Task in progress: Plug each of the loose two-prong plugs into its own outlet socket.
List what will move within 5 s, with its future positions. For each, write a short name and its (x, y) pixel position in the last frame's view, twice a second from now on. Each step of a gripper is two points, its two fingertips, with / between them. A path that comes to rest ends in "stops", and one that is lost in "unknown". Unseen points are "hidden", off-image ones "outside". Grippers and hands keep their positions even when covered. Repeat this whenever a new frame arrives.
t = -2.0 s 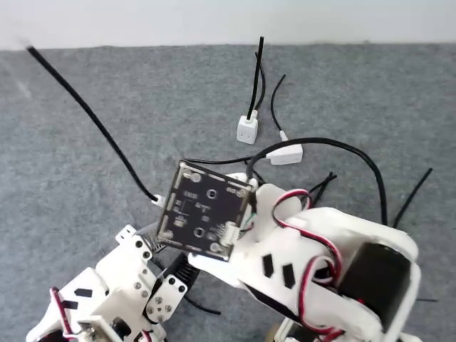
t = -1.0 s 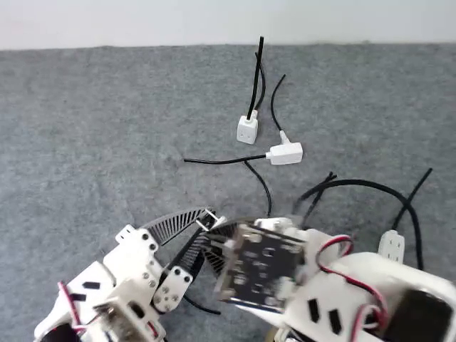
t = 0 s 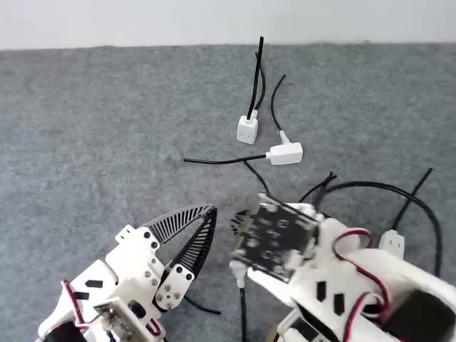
left gripper: (212, 205)/(217, 209) (161, 173)/(165, 174) (139, 159)/(143, 160) (139, 156)/(144, 157) stops
right gripper: (231, 227)/(233, 220) (238, 224)/(242, 217) (248, 228)/(257, 222) (252, 232)/(265, 226) (252, 233)/(266, 227) (255, 237)/(270, 233) (257, 241)/(275, 238) (260, 245)/(277, 243) (260, 245)/(275, 243) (262, 241)/(272, 241) (259, 247)/(268, 245)

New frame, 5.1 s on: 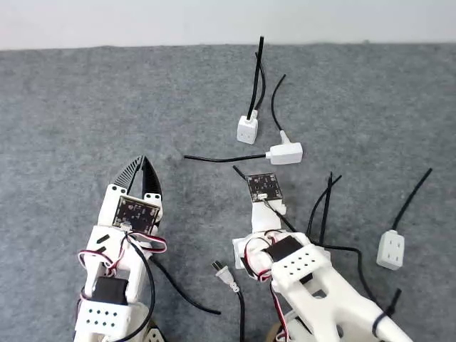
white two-prong plug with black cord: (259, 212) (245, 191) (231, 169) (191, 112) (141, 116) (132, 127) (134, 136) (138, 145) (144, 153) (142, 161) (134, 162)
left gripper: (141, 155)/(145, 156) (143, 155)/(147, 155) (146, 154)/(150, 155) (180, 152)/(184, 154) (201, 176)/(205, 179) (219, 198)/(223, 202) (223, 204)/(227, 208) (222, 207)/(226, 211) (226, 212)/(231, 217) (230, 227)/(234, 231) (224, 226)/(228, 230)
right gripper: (258, 249)/(267, 247) (249, 229)/(258, 226) (240, 209)/(249, 206) (215, 160)/(225, 152) (184, 165)/(194, 155) (180, 176)/(190, 166) (185, 184)/(194, 174) (189, 192)/(199, 181) (195, 198)/(204, 187) (191, 201)/(200, 191) (187, 203)/(196, 193)

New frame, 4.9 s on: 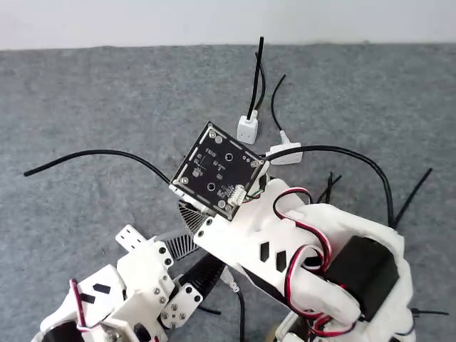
white two-prong plug with black cord: (130, 165) (148, 151) (165, 137) (157, 143) (142, 153) (127, 164) (155, 193) (183, 222) (206, 243) (209, 232) (234, 201)
left gripper: (225, 229)/(229, 234) (218, 211)/(222, 214) (210, 192)/(215, 195) (214, 199)/(219, 202) (221, 212)/(226, 216) (228, 225)/(232, 229) (216, 214)/(221, 218) (205, 203)/(209, 207) (196, 193)/(201, 197) (199, 188)/(204, 191) (197, 176)/(201, 179)
right gripper: (184, 205)/(193, 194) (199, 195)/(208, 185) (214, 186)/(224, 175) (208, 191)/(217, 180) (196, 199)/(206, 188) (185, 207)/(194, 197) (184, 205)/(194, 194) (184, 202)/(194, 192) (186, 198)/(196, 188) (196, 189)/(206, 180) (232, 168)/(243, 160)

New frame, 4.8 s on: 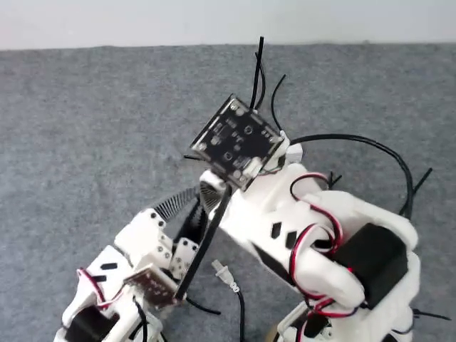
white two-prong plug with black cord: (211, 224) (269, 165) (329, 169) (388, 173) hidden hidden hidden (279, 171) (258, 196) (222, 239) (220, 232)
left gripper: (201, 185)/(205, 188) (190, 162)/(195, 165) (185, 159)/(189, 161) (180, 155)/(184, 157) (177, 154)/(182, 155) (177, 154)/(182, 155) (182, 156)/(187, 158) (206, 168)/(211, 170) (231, 186)/(235, 189) (255, 207)/(259, 212) (240, 197)/(245, 201)
right gripper: (202, 184)/(212, 175) (278, 145)/(289, 138) (340, 162)/(350, 158) (401, 180)/(410, 178) (419, 200)/(426, 203) (407, 219)/(412, 227) (384, 218)/(388, 224) (314, 167)/(322, 164) (260, 163)/(268, 155) (216, 191)/(222, 181) (211, 189)/(217, 179)

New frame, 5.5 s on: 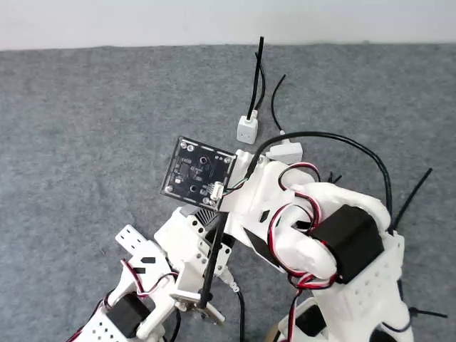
white two-prong plug with black cord: (218, 232) (226, 250) (235, 256) (221, 243) (162, 193) (161, 198) (175, 242) (166, 232) (157, 222) (161, 223) (187, 249)
left gripper: (232, 191)/(237, 195) (227, 186)/(232, 190) (221, 182)/(226, 187) (223, 185)/(228, 189) (236, 197)/(241, 201) (247, 206)/(251, 211) (232, 195)/(237, 199) (235, 197)/(240, 201) (237, 198)/(242, 202) (228, 194)/(233, 198) (215, 177)/(220, 180)
right gripper: (211, 188)/(217, 178) (218, 202)/(224, 192) (220, 208)/(226, 198) (217, 203)/(224, 192) (203, 187)/(213, 168) (201, 189)/(210, 169) (194, 209)/(201, 190) (191, 199)/(199, 179) (189, 188)/(198, 169) (191, 188)/(199, 169) (194, 201)/(201, 182)

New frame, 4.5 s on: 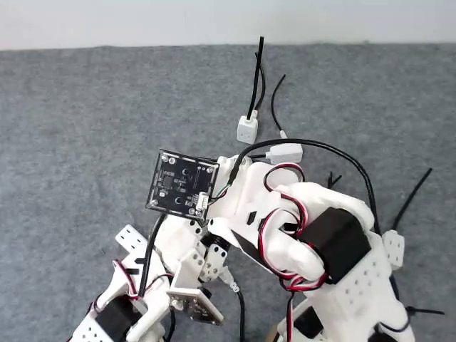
white two-prong plug with black cord: (161, 223) (187, 249) (215, 269) (214, 262) (213, 255) (215, 252) (220, 256) (231, 267) (240, 251) (268, 210) (314, 179)
left gripper: (228, 194)/(233, 198) (215, 177)/(220, 180) (219, 170)/(224, 172) (222, 176)/(227, 180) (225, 183)/(230, 187) (225, 185)/(230, 189) (220, 179)/(225, 183) (222, 175)/(227, 178) (214, 168)/(219, 171) (186, 157)/(191, 159) (144, 150)/(148, 151)
right gripper: (191, 188)/(199, 169) (194, 201)/(201, 182) (210, 215)/(217, 200) (207, 206)/(214, 191) (205, 197)/(212, 182) (205, 192)/(212, 177) (209, 195)/(215, 179) (216, 207)/(223, 192) (226, 199)/(233, 185) (261, 176)/(271, 167) (322, 169)/(333, 166)

